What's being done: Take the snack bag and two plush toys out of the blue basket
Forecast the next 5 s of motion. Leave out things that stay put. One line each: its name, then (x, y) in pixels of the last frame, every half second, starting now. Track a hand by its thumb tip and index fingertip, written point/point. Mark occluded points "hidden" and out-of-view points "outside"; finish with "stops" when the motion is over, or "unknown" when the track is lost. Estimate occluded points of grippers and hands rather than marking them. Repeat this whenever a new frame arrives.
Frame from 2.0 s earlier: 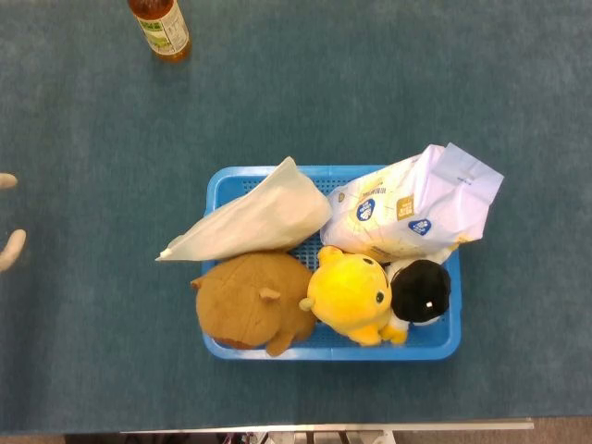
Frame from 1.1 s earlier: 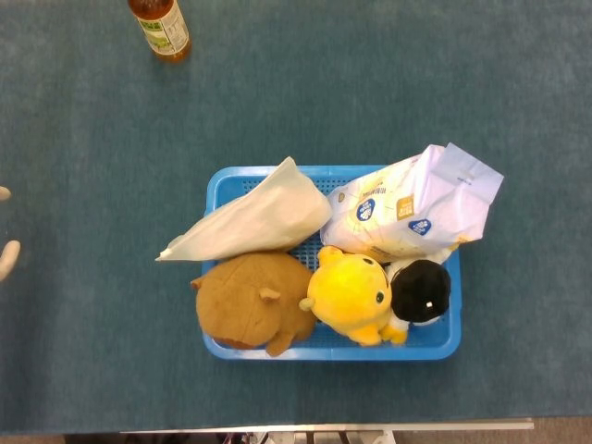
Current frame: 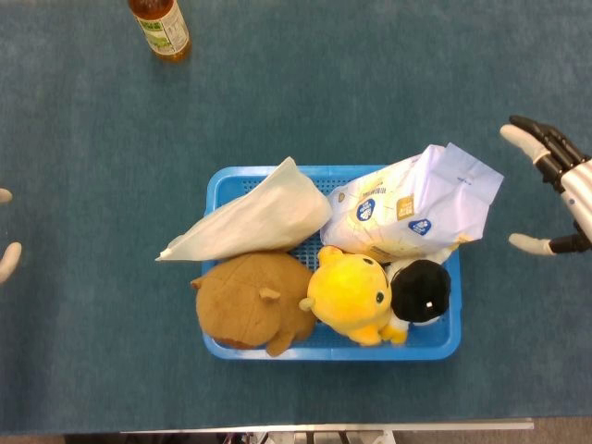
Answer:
lavender printed snack bag: (411, 205) (411, 205) (411, 205) (411, 205) (408, 205) (401, 201) (401, 190) (427, 163) (501, 105) (550, 131) (539, 149)
brown capybara plush: (255, 302) (255, 302) (255, 302) (255, 302) (255, 302) (255, 302) (258, 300) (265, 296) (271, 292) stops
yellow plush toy: (350, 295) (350, 295) (350, 295) (350, 295) (350, 295) (350, 295) (352, 291) (357, 280) (363, 271) stops
black and white plush doll: (418, 288) (418, 288) (418, 288) (418, 288) (418, 288) (418, 287) (421, 281) (428, 269) (428, 255) stops
white translucent zip bag: (256, 217) (256, 217) (256, 217) (256, 217) (256, 217) (257, 216) (257, 212) (257, 200) (261, 168) stops
blue plastic basket: (332, 263) (332, 263) (332, 263) (332, 263) (332, 263) (332, 262) (334, 260) (337, 254) (339, 249) stops
left robot hand: (16, 247)/(8, 196) (17, 250)/(9, 199) (16, 251)/(8, 200) (13, 252)/(6, 202) (11, 253)/(3, 205) (10, 255)/(1, 208) (10, 255)/(2, 211) (11, 253)/(4, 213) (18, 248)/(11, 209) (26, 246)/(21, 204) (52, 246)/(49, 192)
right robot hand: (512, 239)/(504, 130) (504, 242)/(498, 140) (489, 241)/(483, 144) (469, 244)/(460, 151) (456, 241)/(441, 151) (448, 229)/(431, 141) (449, 212)/(435, 141) (476, 183)/(471, 127) (545, 145)/(546, 87) (585, 162)/(590, 107) outside

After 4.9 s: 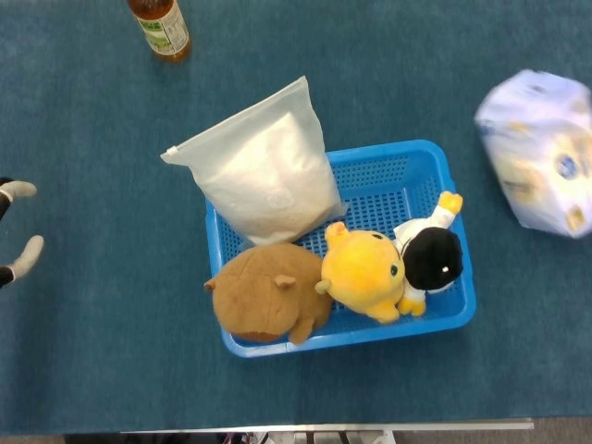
lavender printed snack bag: (544, 152) (520, 140) stops
brown capybara plush: (271, 292) (271, 292) (271, 292) (271, 292) (271, 292) (272, 293) (275, 299) (276, 301) (271, 289) (223, 222) (132, 197)
yellow plush toy: (363, 271) (363, 271) (363, 271) (363, 271) (363, 271) (363, 271) (363, 269) (364, 268) (366, 263) (334, 260) (321, 264)
black and white plush doll: (428, 255) (428, 255) (428, 255) (428, 255) (428, 255) (428, 255) (427, 255) (426, 255) (426, 255) (401, 257) (390, 259)
left robot hand: (38, 241)/(32, 191) (108, 270)/(116, 195) (142, 320)/(182, 222) (177, 334)/(234, 250) (210, 343)/(282, 272) (229, 343)/(306, 278) (242, 350)/(310, 292) (251, 353)/(296, 307) (248, 343)/(281, 302) (191, 298)/(228, 253) (85, 254)/(96, 201)

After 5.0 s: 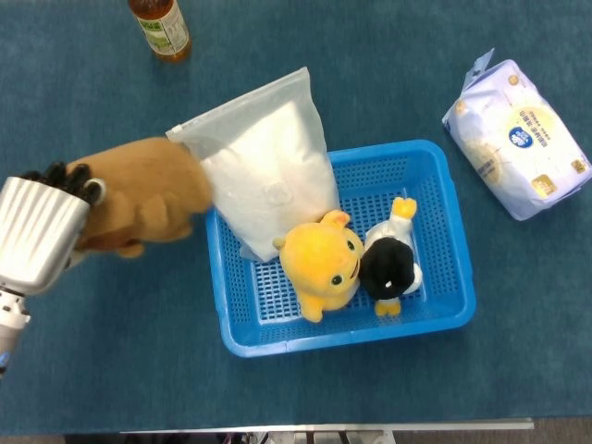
brown capybara plush: (132, 197) hidden (0, 289) (0, 295) stops
yellow plush toy: (321, 264) (321, 264) (321, 264) (321, 264) (321, 264) (321, 264) (327, 263) (319, 268) (309, 265) (280, 249) (184, 231)
black and white plush doll: (390, 259) (390, 259) (390, 259) (390, 259) (390, 259) (390, 259) (395, 256) (390, 254) (386, 249) (374, 241) (353, 255)
left robot hand: (85, 254)/(96, 201) (97, 256)/(119, 178) (165, 285)/(200, 203) (231, 311)/(291, 239) (264, 314)/(332, 247) (286, 306)/(361, 245) (299, 299)/(375, 243) (294, 297)/(351, 255) (284, 294)/(327, 259) (239, 282)/(278, 247) (132, 272)/(154, 228)

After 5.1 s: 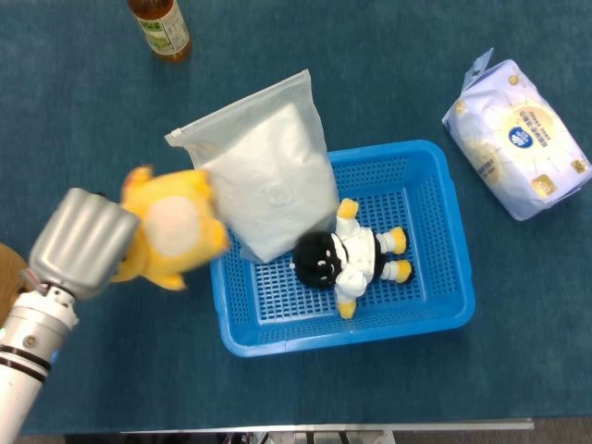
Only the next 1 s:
yellow plush toy: (165, 228) (106, 259) (132, 241)
left robot hand: (111, 270)/(130, 225) (90, 279)/(105, 203) (127, 214)/(137, 137)

